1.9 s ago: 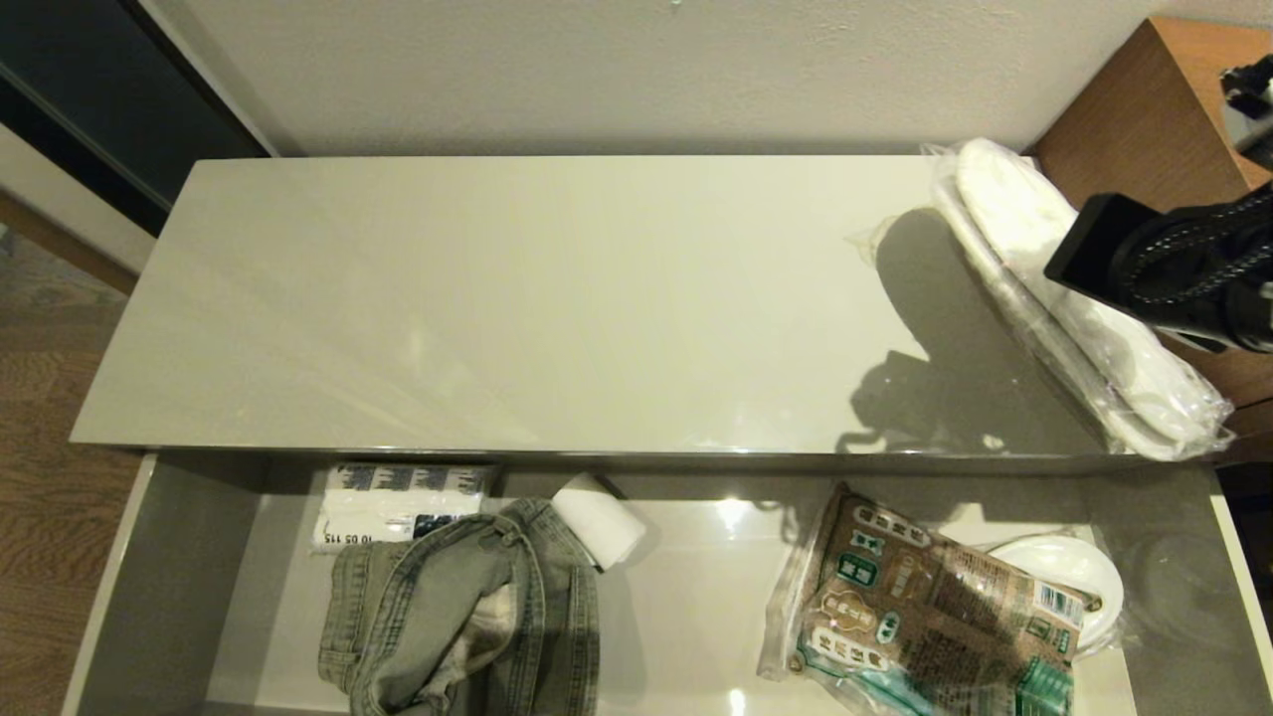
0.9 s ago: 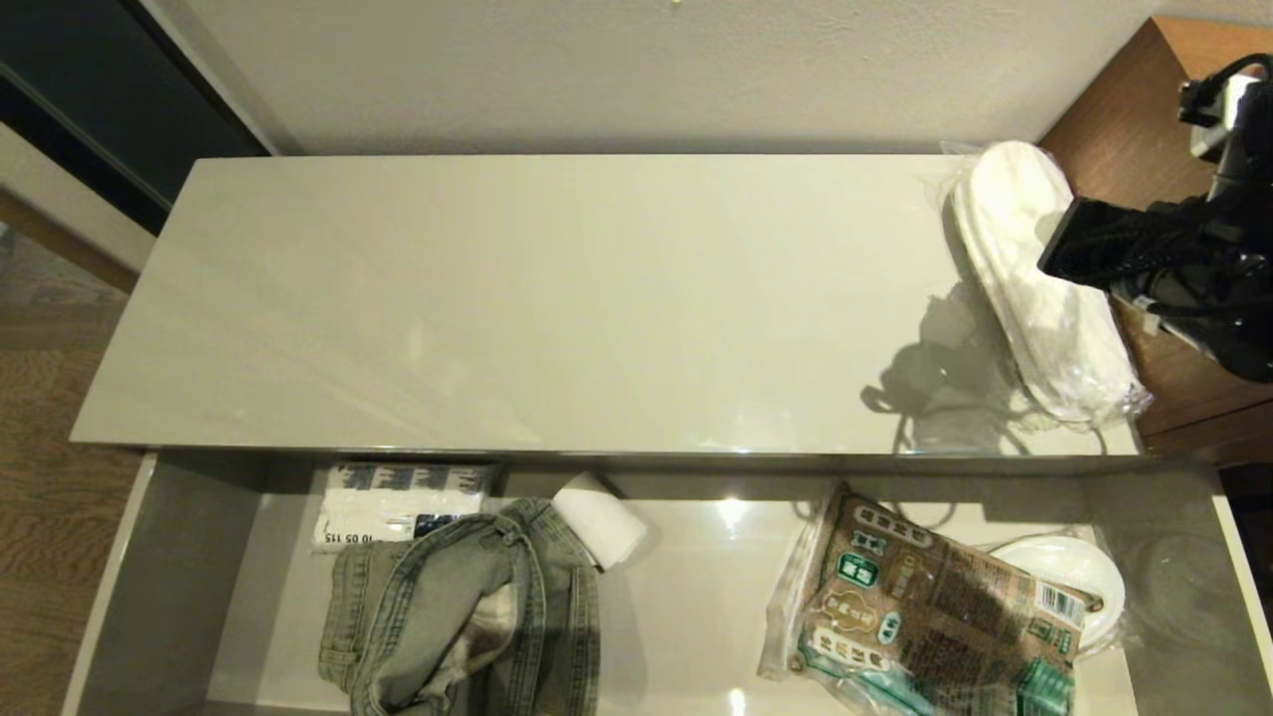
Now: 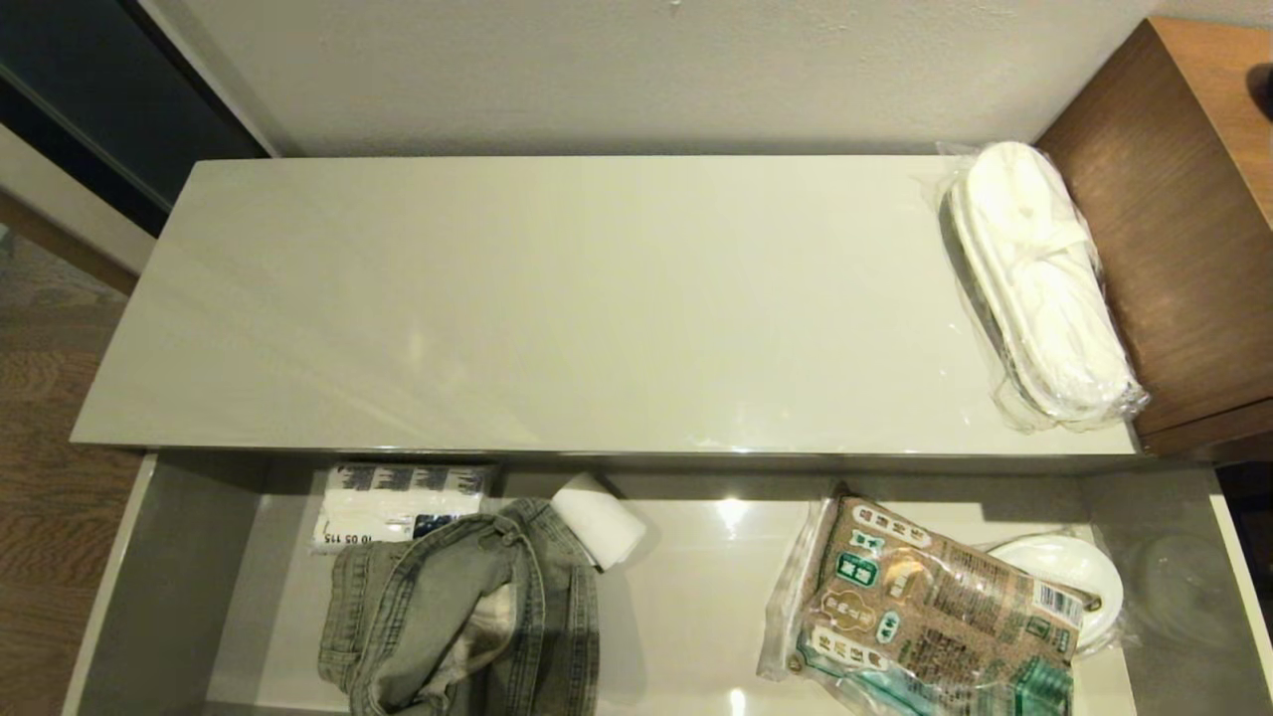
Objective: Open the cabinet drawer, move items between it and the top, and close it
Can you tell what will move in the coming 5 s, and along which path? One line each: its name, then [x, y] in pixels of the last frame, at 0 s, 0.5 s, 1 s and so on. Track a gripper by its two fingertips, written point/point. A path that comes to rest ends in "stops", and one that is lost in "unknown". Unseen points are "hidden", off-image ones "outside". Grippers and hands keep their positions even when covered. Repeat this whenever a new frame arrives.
white slippers in plastic bag: [1040, 284] [1040, 284] [1040, 284] [1040, 284] [1040, 284] [1040, 284] [1040, 284] [1040, 284] [1040, 284] [1026, 251] [1002, 200]
glossy grey cabinet drawer: [672, 617] [672, 617] [672, 617] [672, 617] [672, 617] [672, 617] [672, 617] [672, 617] [672, 617] [672, 579] [672, 522]

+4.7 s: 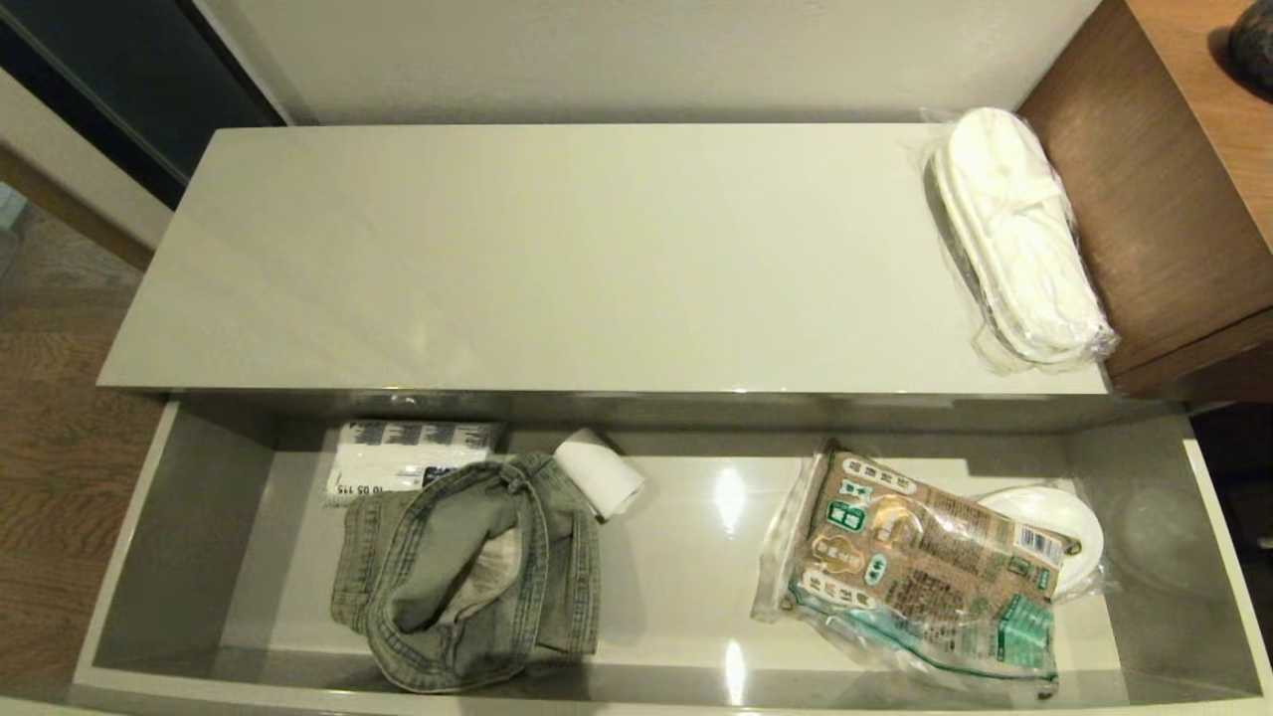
white slippers in plastic bag: [1020, 239] [998, 190] stops
glossy grey cabinet drawer: [672, 565] [672, 510] [672, 497] stops

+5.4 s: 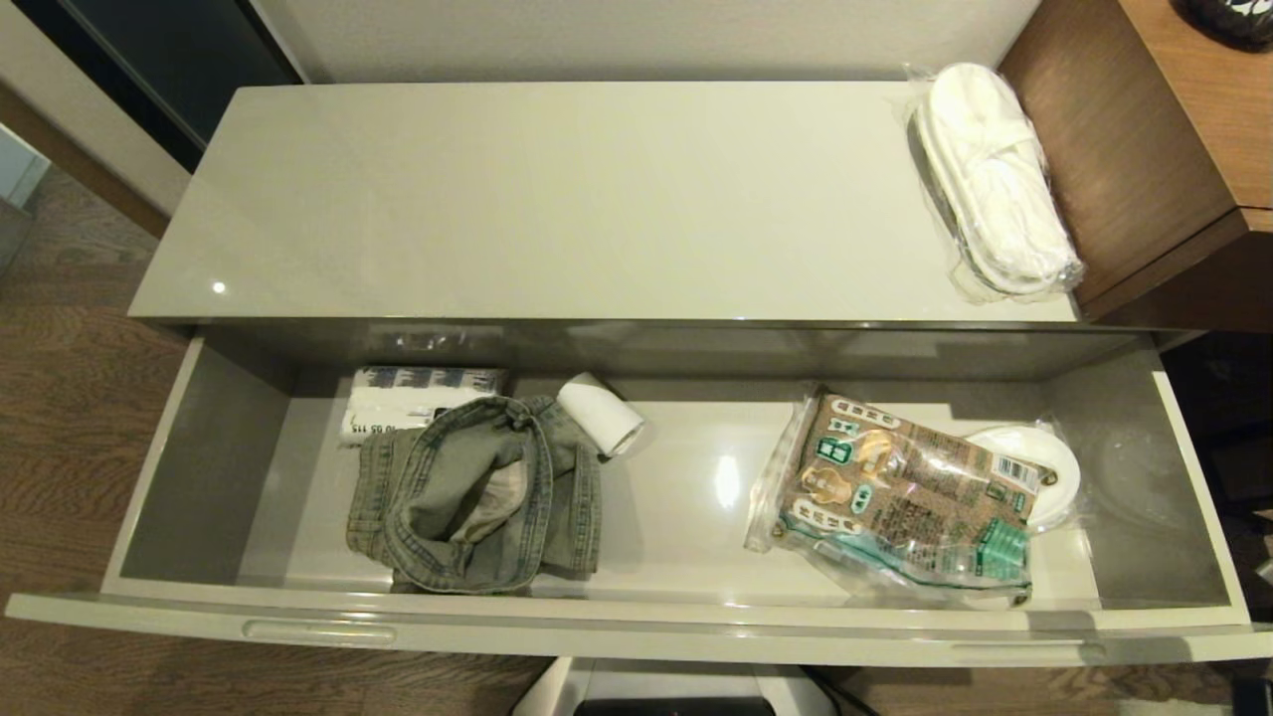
glossy grey cabinet drawer: [672, 497] [672, 491] [672, 459] [674, 390] [676, 362] [676, 352] stops
right gripper: outside [1026, 629]/[1030, 650] [1018, 573]/[1028, 595] [1084, 460]/[1084, 468] [1119, 435]/[1117, 445] [1150, 467]/[1148, 477] outside outside outside outside outside

